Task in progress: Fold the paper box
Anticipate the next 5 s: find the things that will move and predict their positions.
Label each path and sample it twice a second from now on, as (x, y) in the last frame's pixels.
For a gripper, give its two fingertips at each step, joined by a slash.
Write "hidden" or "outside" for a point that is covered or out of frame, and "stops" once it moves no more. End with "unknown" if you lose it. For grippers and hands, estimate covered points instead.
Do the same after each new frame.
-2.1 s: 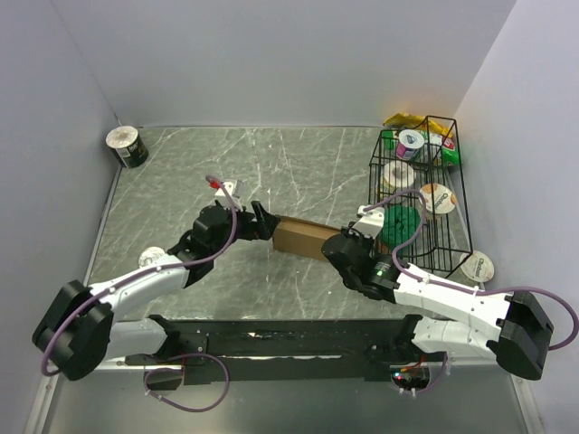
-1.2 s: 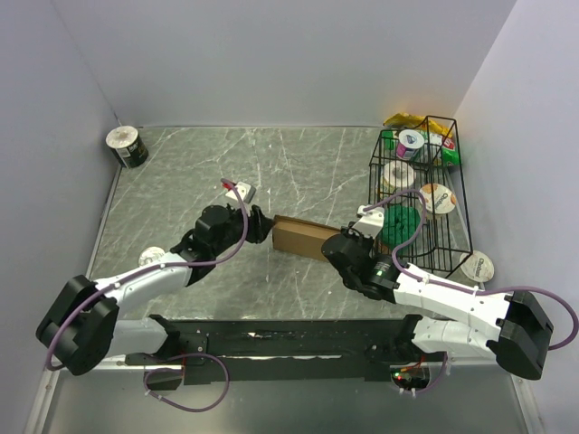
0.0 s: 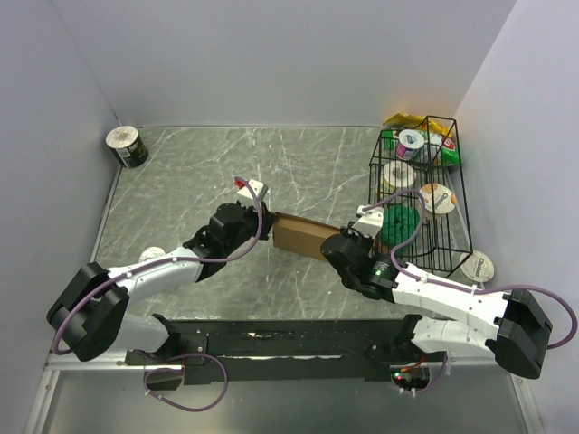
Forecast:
brown paper box: (308, 238) (308, 238) (308, 238) (309, 238) (310, 240) (314, 240) (316, 241) (316, 241) (316, 241) (318, 242) (320, 244)
robot's left gripper: (276, 215)/(276, 215) (275, 216)/(275, 216) (275, 217)/(275, 217) (276, 216)/(276, 216) (279, 215)/(279, 215) (283, 213)/(283, 213) (284, 214)/(284, 214) (284, 215)/(284, 215) (284, 215)/(284, 215) (284, 215)/(284, 215) (263, 229)/(283, 242)
robot's right gripper: (347, 237)/(347, 237) (347, 237)/(347, 237) (347, 238)/(347, 238) (347, 238)/(347, 238) (349, 244)/(351, 245) (346, 252)/(369, 255) (332, 245)/(360, 235) (310, 245)/(334, 224) (309, 244)/(330, 223) (316, 237)/(329, 227) (320, 237)/(332, 230)

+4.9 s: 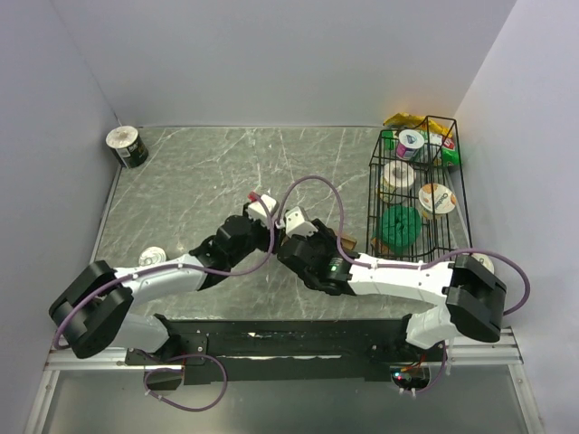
robot's left gripper: (268, 220)/(286, 231) (252, 225)/(276, 236) (274, 207)/(296, 210) (290, 207)/(298, 207) (293, 205)/(296, 205) (293, 207)/(299, 207) (297, 206)/(300, 206) (295, 209)/(298, 209) stops

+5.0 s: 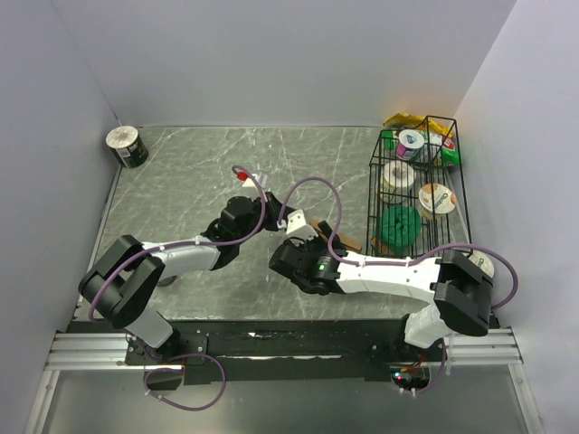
robot's left gripper: (293, 211)/(295, 211) (295, 212)/(296, 212) (294, 212)/(297, 213) (271, 215)/(291, 216) (283, 221)/(298, 222) (288, 220)/(300, 220) (283, 219)/(296, 217) (288, 217)/(295, 216) (293, 217)/(297, 218) (294, 217)/(296, 218) (287, 218)/(290, 218)
robot's right gripper: (315, 247)/(337, 237) (316, 252)/(342, 241) (325, 252)/(346, 245) (328, 252)/(346, 245) stops

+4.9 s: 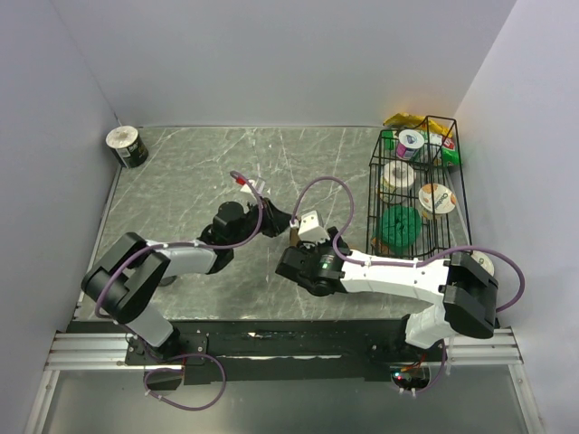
brown paper box: (325, 250) (315, 245) (305, 241) (295, 237) (292, 239) stops
robot's left gripper: (292, 218)/(294, 218) (251, 221)/(270, 221) (252, 218)/(272, 215) (257, 214)/(271, 210) (264, 207)/(271, 207) stops
robot's right gripper: (328, 252)/(345, 245) (313, 246)/(329, 238) (299, 241)/(315, 232) (297, 240)/(312, 232) (284, 248)/(310, 234) (301, 244)/(331, 245) (321, 252)/(339, 262) (319, 248)/(332, 259) (318, 246)/(329, 257) (317, 247)/(322, 253) (317, 250)/(319, 252)

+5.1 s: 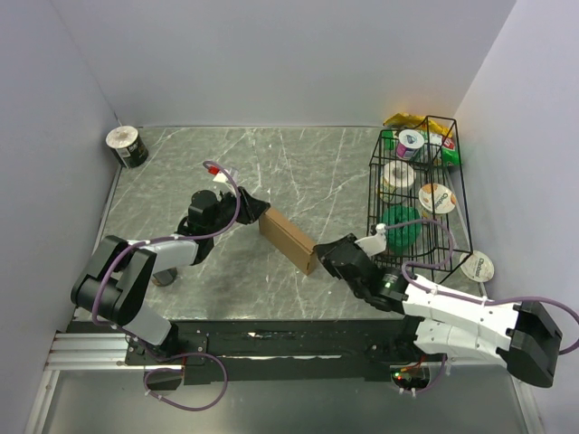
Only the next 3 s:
robot's left gripper: (264, 204)/(269, 205) (262, 202)/(267, 203) (260, 201)/(266, 202) (252, 209)/(258, 210) (232, 246)/(253, 244) (231, 240)/(254, 239) (185, 188)/(209, 181)
robot's right gripper: (316, 249)/(318, 251) (313, 248)/(315, 249) (312, 248)/(313, 249) (307, 255)/(308, 256) (309, 294)/(319, 296) (305, 276)/(331, 275) (319, 208)/(346, 207)

